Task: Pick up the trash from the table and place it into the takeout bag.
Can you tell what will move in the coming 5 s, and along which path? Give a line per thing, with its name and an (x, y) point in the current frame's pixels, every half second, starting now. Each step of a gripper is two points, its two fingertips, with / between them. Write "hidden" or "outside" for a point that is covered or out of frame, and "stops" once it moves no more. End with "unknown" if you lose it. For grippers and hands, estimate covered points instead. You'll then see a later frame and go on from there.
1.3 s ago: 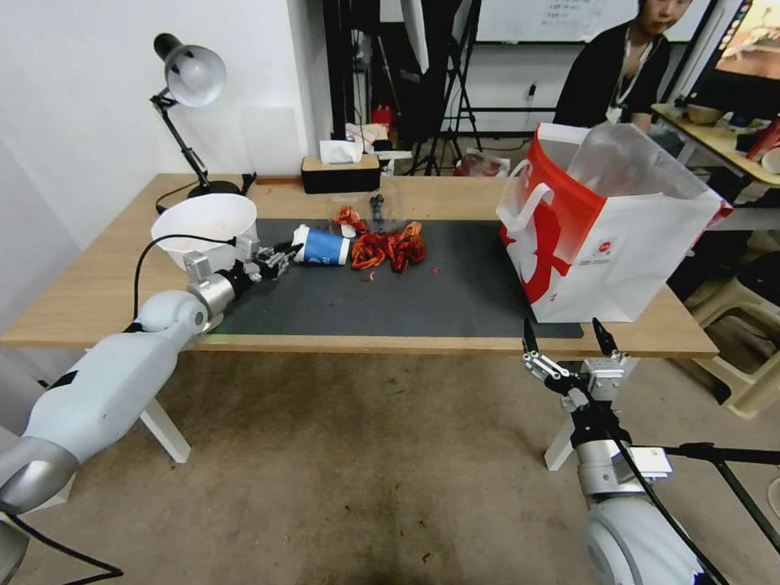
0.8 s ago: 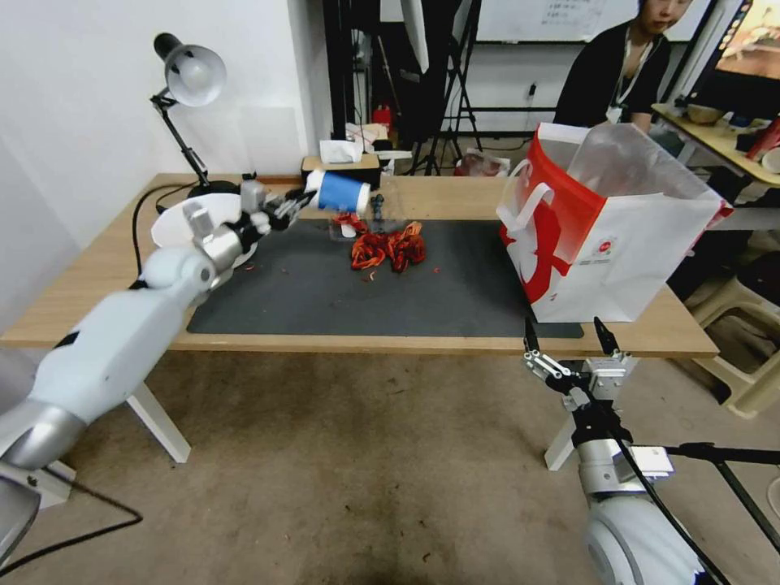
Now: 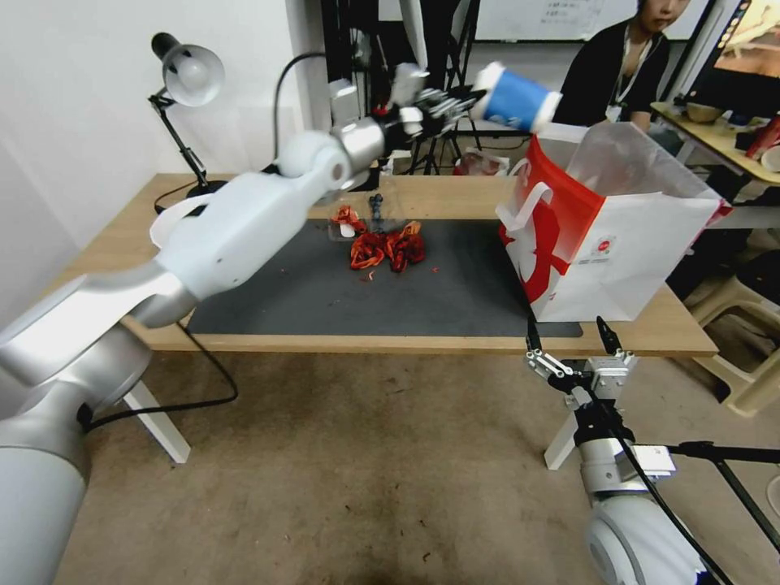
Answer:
blue and white paper cup: (516, 100) (603, 115) (611, 157) hidden hidden hidden hidden hidden hidden hidden hidden
robot's left gripper: (488, 83)/(495, 87) (572, 99)/(580, 104) (579, 133)/(591, 142) (560, 115)/(596, 139) (459, 106)/(500, 124) (345, 128)/(386, 139) (293, 163)/(337, 171) (257, 208)/(302, 215) (236, 248)/(286, 254) (226, 280)/(279, 284) (205, 300)/(260, 299)

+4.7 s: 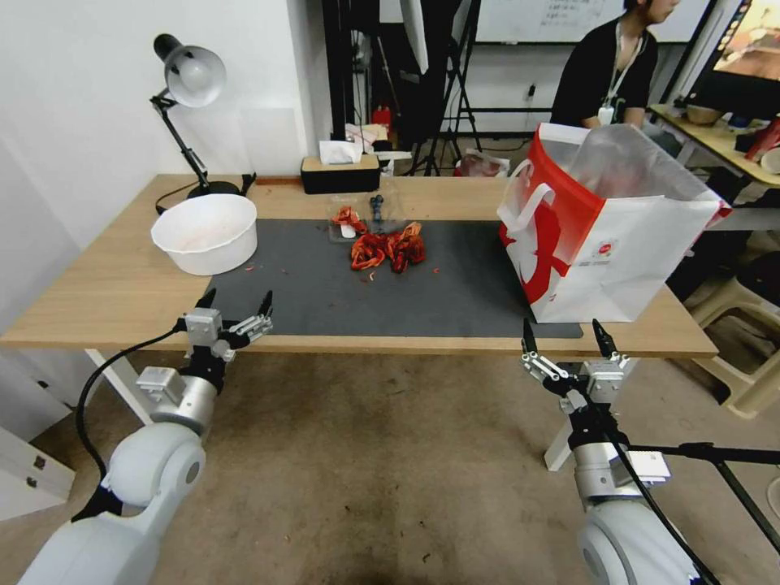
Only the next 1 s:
robot's left gripper: (217, 290)/(271, 293) (197, 306)/(254, 305) (197, 309)/(254, 309)

